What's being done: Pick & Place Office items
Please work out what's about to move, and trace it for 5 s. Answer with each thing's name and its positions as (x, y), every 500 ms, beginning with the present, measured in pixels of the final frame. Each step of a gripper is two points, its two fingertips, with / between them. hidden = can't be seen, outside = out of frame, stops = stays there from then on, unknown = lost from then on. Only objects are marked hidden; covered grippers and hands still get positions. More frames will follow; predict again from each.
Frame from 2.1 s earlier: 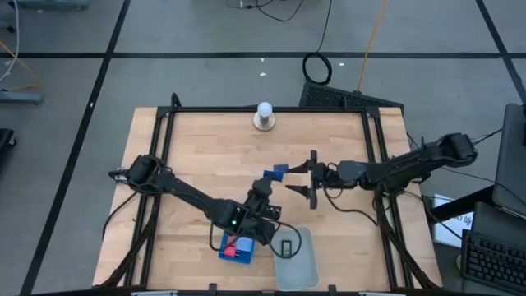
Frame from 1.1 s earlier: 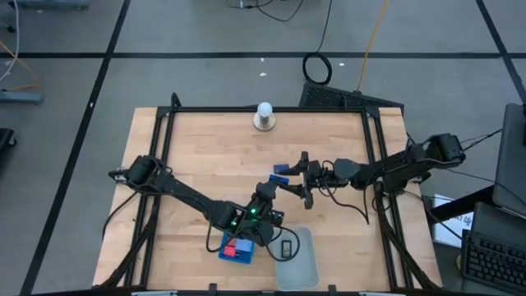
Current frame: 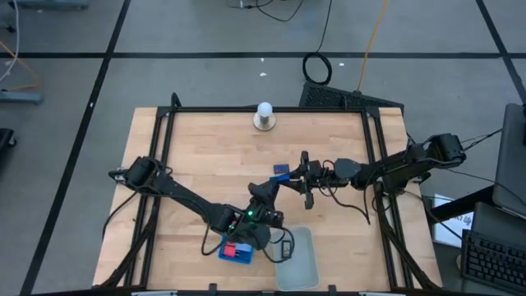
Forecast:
blue box with label: (280, 178) (285, 181) (293, 194) (297, 214) (295, 236) (297, 246) (300, 248) stops
robot's left gripper: (277, 177)/(279, 184) (260, 185)/(262, 197) (236, 170)/(238, 181) (219, 159)/(222, 170) stops
robot's right gripper: (279, 180)/(279, 176) (284, 179)/(284, 176) (293, 194)/(292, 190) (301, 219)/(299, 216) (296, 239)/(294, 236) (296, 247)/(295, 244) (301, 249)/(299, 246) (301, 250)/(299, 246) (301, 250)/(299, 246) (301, 253)/(296, 244) (305, 242)/(299, 233)

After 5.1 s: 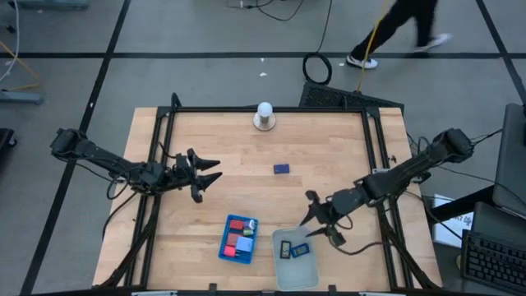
robot's left gripper: (220, 162)/(222, 173) (222, 165)/(224, 175) (228, 166)/(231, 177) (241, 172)/(244, 183) (246, 164)/(250, 176) (216, 158)/(219, 169) (213, 160)/(216, 170) (212, 160)/(215, 170) (212, 161)/(216, 171) (210, 162)/(213, 173) (209, 172)/(209, 182)
robot's right gripper: (305, 237)/(300, 227) (302, 196)/(301, 186) (312, 177)/(312, 168) (321, 170)/(321, 161) (316, 169)/(318, 161) (306, 168)/(308, 160) (288, 172)/(289, 163) (281, 176)/(282, 163) (281, 175)/(282, 167) stops

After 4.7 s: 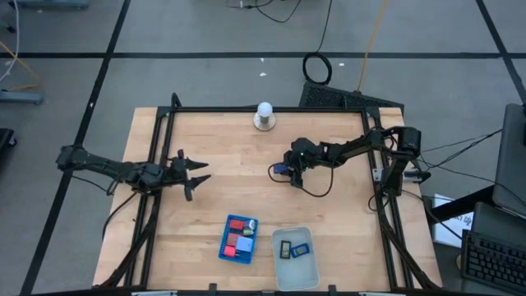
dark navy box: (281, 169) (281, 169) (280, 172) (281, 188) (282, 203) (287, 215) (296, 222) (306, 228) (309, 235) (302, 243) (295, 251)
robot's right gripper: (282, 175)/(282, 168) (281, 175)/(282, 168) (279, 177)/(279, 170) (277, 185)/(276, 177) (280, 203)/(277, 195) (285, 223)/(281, 214) (296, 231)/(291, 223) (311, 224)/(306, 215) (312, 246)/(306, 237) (295, 259)/(289, 250) (295, 257)/(290, 249)

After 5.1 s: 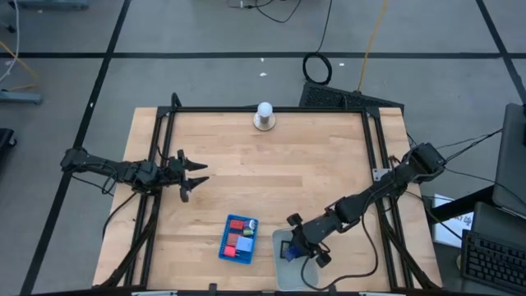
dark navy box: (293, 252) (293, 252) (293, 252) (292, 257) (291, 263) stops
robot's right gripper: (295, 257)/(289, 249) (295, 256)/(289, 247) (295, 256)/(289, 247) (294, 257)/(288, 248) (295, 258)/(288, 246) (312, 244)/(304, 231) (329, 196)/(326, 181) (327, 177)/(328, 164) (333, 171)/(334, 158) (327, 172)/(328, 161) (326, 174)/(327, 162)

